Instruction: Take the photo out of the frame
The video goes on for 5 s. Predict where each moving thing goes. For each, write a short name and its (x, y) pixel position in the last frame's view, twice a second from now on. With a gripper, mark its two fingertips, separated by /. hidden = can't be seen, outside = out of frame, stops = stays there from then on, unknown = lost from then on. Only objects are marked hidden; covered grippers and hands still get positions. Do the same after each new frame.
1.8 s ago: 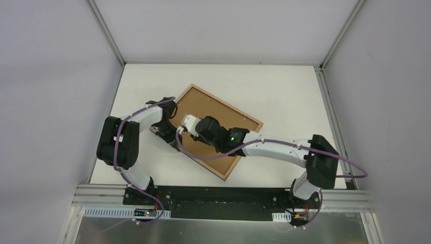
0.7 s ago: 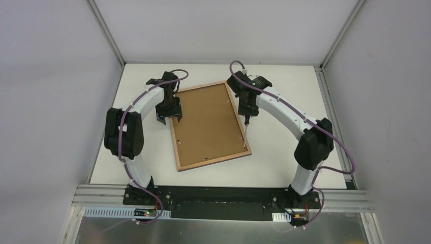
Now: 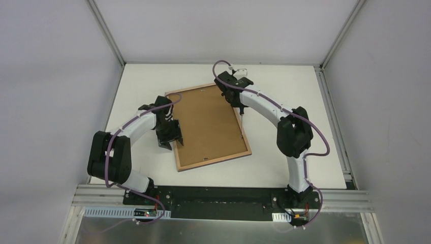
blue wooden picture frame: (205, 125) (206, 125) (206, 125) (207, 125) (207, 126) (207, 128) (207, 131) (208, 134) (210, 138) (212, 140) (213, 129)
brown backing board: (205, 125) (206, 125) (206, 125) (207, 125) (207, 126) (207, 128) (207, 131) (208, 134) (210, 138) (212, 140) (213, 129)
black and yellow screwdriver: (241, 113) (238, 113) (237, 116) (237, 115) (233, 103) (228, 96) (227, 95) (226, 95) (228, 98) (229, 101) (233, 105)
robot's left gripper: (172, 148)/(183, 144) (176, 148)/(180, 147) (177, 148)/(179, 147) (177, 148)/(179, 147) (179, 149)/(181, 149) (179, 156)/(181, 156) (179, 158)/(181, 157) (179, 159)/(181, 159) (178, 163)/(180, 162) (179, 163)/(181, 163) (184, 152)/(186, 151)
robot's right gripper: (241, 104)/(247, 104) (236, 102)/(241, 101) (236, 106)/(241, 105) (237, 111)/(242, 110) (231, 82)/(237, 81) (225, 81)/(230, 79) (220, 75)/(224, 73) (220, 77)/(225, 75) (224, 89)/(228, 87) (225, 97)/(230, 96) (228, 97)/(233, 97)

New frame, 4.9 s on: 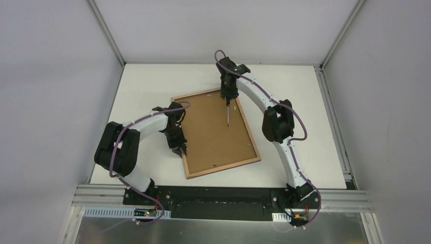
blue wooden picture frame: (213, 130) (213, 121) (213, 121) (213, 121) (213, 121) (213, 121) (213, 121) (213, 121) (218, 113) stops
brown backing board: (213, 130) (213, 121) (213, 121) (213, 121) (213, 121) (213, 121) (213, 121) (213, 121) (218, 113) stops
black and yellow screwdriver: (228, 103) (270, 122) (307, 144) (314, 151) (317, 167) (317, 175) stops
robot's left gripper: (183, 154)/(185, 153) (184, 146)/(188, 144) (183, 139)/(192, 135) (180, 139)/(190, 135) (180, 138)/(190, 135) (181, 139)/(192, 135) (191, 133)/(202, 128) (208, 132)/(218, 123) (225, 117)/(233, 109) (228, 116)/(238, 112) (220, 126)/(231, 138)
robot's right gripper: (225, 98)/(231, 98) (270, 116)/(275, 117) (311, 145)/(315, 148) (320, 144)/(326, 148) (317, 143)/(328, 150) (302, 133)/(317, 144) (249, 128)/(266, 134) (253, 141)/(261, 143) (252, 142)/(252, 142) stops

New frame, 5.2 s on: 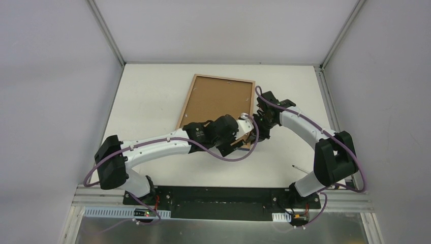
blue wooden picture frame: (219, 111) (217, 110) (216, 108) (214, 106) (213, 105) (212, 105) (214, 106) (226, 107) (245, 104) (263, 111) (269, 121)
brown backing board: (219, 111) (217, 110) (216, 108) (214, 106) (213, 105) (212, 105) (214, 106) (226, 107) (245, 104) (262, 111) hidden
robot's left gripper: (222, 131)/(231, 146) (227, 136)/(232, 153) (224, 132)/(227, 143) (223, 134)/(224, 138) (222, 132)/(223, 137) (220, 133)/(222, 138) (218, 134)/(230, 152) (225, 149)/(238, 168) (208, 130)/(227, 133) (171, 105)/(194, 105) (161, 109)/(184, 110)
robot's right gripper: (248, 142)/(249, 143) (246, 143)/(247, 144) (245, 142)/(246, 142) (243, 132)/(247, 136) (239, 104)/(248, 120) (231, 97)/(234, 103) (232, 100)/(234, 102) (249, 100)/(250, 103) (263, 97)/(265, 100) (282, 101)/(286, 103) (279, 98)/(284, 98)

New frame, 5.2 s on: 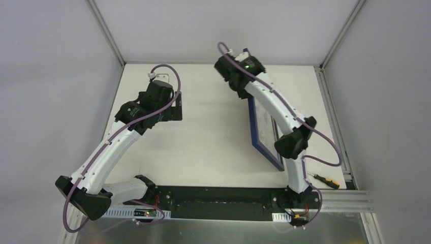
blue wooden picture frame: (265, 123) (250, 114) (246, 113) (245, 115) (245, 115) (245, 115) (245, 115) (245, 114) (246, 108) (248, 96) (195, 99)
colourful photo: (266, 123) (251, 115) (247, 116) (248, 117) (248, 117) (248, 117) (248, 117) (248, 117) (249, 118) stops
robot's left gripper: (154, 112)/(178, 112) (130, 116)/(156, 112) (121, 120)/(147, 116) (122, 121)/(148, 117) (158, 119)/(181, 113) (208, 127)/(223, 123) (215, 130)/(227, 125) (216, 132)/(221, 130) (220, 130)/(223, 129) (217, 116)/(220, 115) (169, 123)/(172, 121)
robot's right gripper: (253, 94)/(257, 93) (228, 107)/(231, 105) (218, 111)/(222, 109) (207, 119)/(221, 110) (228, 122)/(250, 118) (265, 151)/(287, 157) (276, 156)/(298, 162) (280, 157)/(300, 162) (282, 156)/(301, 161) (280, 151)/(299, 157) (271, 144)/(290, 150)

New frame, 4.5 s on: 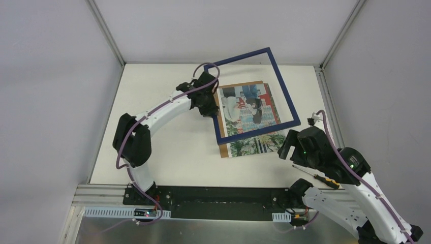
blue wooden picture frame: (248, 95) (191, 99) (161, 109) (165, 112) (163, 114) stops
robot's left gripper: (214, 114)/(218, 113) (164, 124)/(167, 122) (139, 135)/(142, 132) (132, 129)/(135, 129) (124, 130)/(130, 130) (128, 120)/(145, 115) (211, 129)/(227, 128) (222, 140)/(236, 138) stops
robot's right gripper: (279, 151)/(299, 157) (269, 144)/(289, 149) (263, 143)/(283, 147) (262, 143)/(282, 147) (258, 144)/(278, 147) (259, 140)/(280, 145) (272, 135)/(288, 146) (279, 139)/(295, 153) (286, 134)/(298, 147) (285, 135)/(296, 150) (282, 134)/(291, 149)

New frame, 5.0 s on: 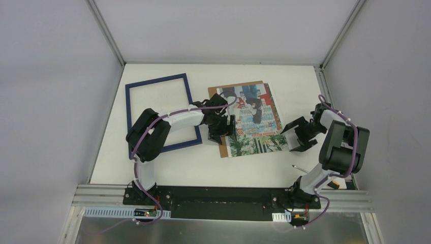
colourful photo: (251, 119) (251, 119) (251, 119) (251, 119) (251, 119) (251, 119) (251, 119) (251, 119) (254, 120) (259, 121) (264, 123)
robot's right gripper: (281, 134)/(291, 150) (282, 135)/(291, 151) (289, 135)/(294, 148) (289, 134)/(292, 148) (289, 130)/(291, 144) (287, 132)/(288, 141) (287, 135)/(288, 140) (286, 135)/(287, 139) (289, 137)/(289, 137) (294, 137)/(294, 137) (303, 128)/(303, 128)

